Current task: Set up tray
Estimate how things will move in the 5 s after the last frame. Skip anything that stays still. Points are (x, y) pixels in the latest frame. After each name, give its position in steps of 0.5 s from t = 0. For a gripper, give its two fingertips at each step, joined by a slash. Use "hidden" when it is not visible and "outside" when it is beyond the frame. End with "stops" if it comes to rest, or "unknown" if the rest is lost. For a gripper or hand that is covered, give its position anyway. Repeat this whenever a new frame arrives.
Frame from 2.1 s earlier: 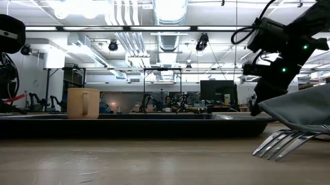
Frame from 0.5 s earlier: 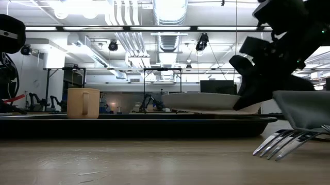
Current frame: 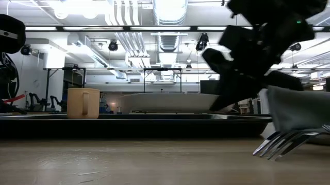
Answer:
white plate: (176, 103) (141, 93) (116, 92) (99, 97) (87, 105) (82, 111) (76, 110) (70, 109) (72, 113) (73, 116) (74, 118)
black tray: (134, 126) (134, 126) (134, 126) (134, 126) (134, 126) (134, 126) (134, 126) (133, 126) (129, 125) (124, 125) (122, 125)
grey cloth napkin: (309, 113) (296, 114) (291, 114) stops
robot's right gripper: (210, 110)/(210, 110) (175, 104)/(175, 104) (165, 88)/(165, 88) (150, 103)/(150, 103) (127, 120)/(127, 120) (125, 117)/(125, 117) (119, 113)/(119, 113) (114, 109)/(111, 107) (107, 96)/(105, 92) (103, 86)/(103, 83) (117, 99)/(117, 96)

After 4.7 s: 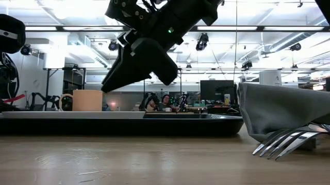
robot's right gripper: (106, 89)/(106, 86) (135, 109)/(134, 107) (163, 62)/(159, 64) (238, 7)/(231, 10) (258, 24)/(252, 25) (250, 32)/(245, 32) (262, 10)/(255, 12) (267, 12)/(260, 14) stops

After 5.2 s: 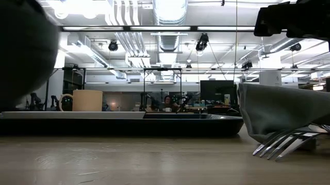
dark green bowl: (4, 55) (34, 63) (51, 77) (60, 93) (67, 97) (72, 97) (76, 97) stops
robot's left gripper: (23, 43)/(23, 43) (61, 43)/(61, 43) (60, 72)/(60, 72) (64, 84)/(64, 84) (72, 89)/(72, 89) (77, 89)/(77, 89) (85, 74)/(86, 72) (26, 6)/outside outside outside outside
robot's right gripper: (266, 10)/(260, 12) (266, 10)/(259, 12) (263, 12)/(257, 13) (263, 12)/(257, 13) (264, 12)/(257, 13) (263, 12)/(258, 13) (263, 12)/(257, 13) (264, 10)/(257, 12) (264, 8)/(258, 12) (264, 7)/(258, 11) (283, 5)/(273, 11)

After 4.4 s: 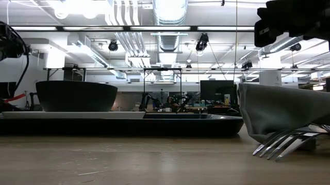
grey cloth napkin: (291, 114) (291, 114) (291, 114) (291, 114) (291, 114) (287, 109) (264, 97) (245, 99) (223, 99) (208, 97) (198, 93)
robot's right gripper: (264, 7)/(258, 11) (276, 7)/(267, 13) (274, 32)/(265, 37) (276, 64)/(264, 67) (268, 98)/(250, 97) (252, 93)/(251, 93) (227, 53)/(227, 53) (219, 49)/(219, 49) (206, 73)/(206, 73) (185, 71)/(185, 71) (180, 66)/(180, 66)

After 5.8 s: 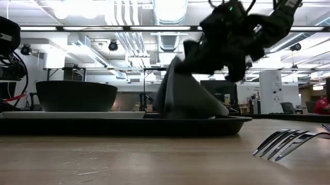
grey cloth napkin: (187, 96) (183, 100) (188, 103) (194, 106) (196, 113) (197, 118) stops
robot's right gripper: (175, 71)/(175, 71) (179, 81)/(179, 81) (202, 90)/(197, 91) (199, 81)/(196, 84) (195, 98)/(191, 100) (194, 120)/(194, 120) (196, 125)/(191, 124) (190, 122)/(186, 120) (200, 105)/(195, 106) (259, 90)/(245, 94) outside/(305, 123)

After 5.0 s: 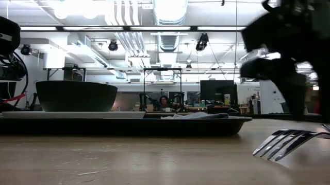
metal fork: (309, 141) (311, 142) (311, 142) (309, 136) (299, 104) (294, 89) (305, 136) (307, 146) (306, 146) (298, 110) (315, 39)
robot's right gripper: outside/(305, 123) outside outside outside outside outside outside outside/(324, 149) outside outside outside

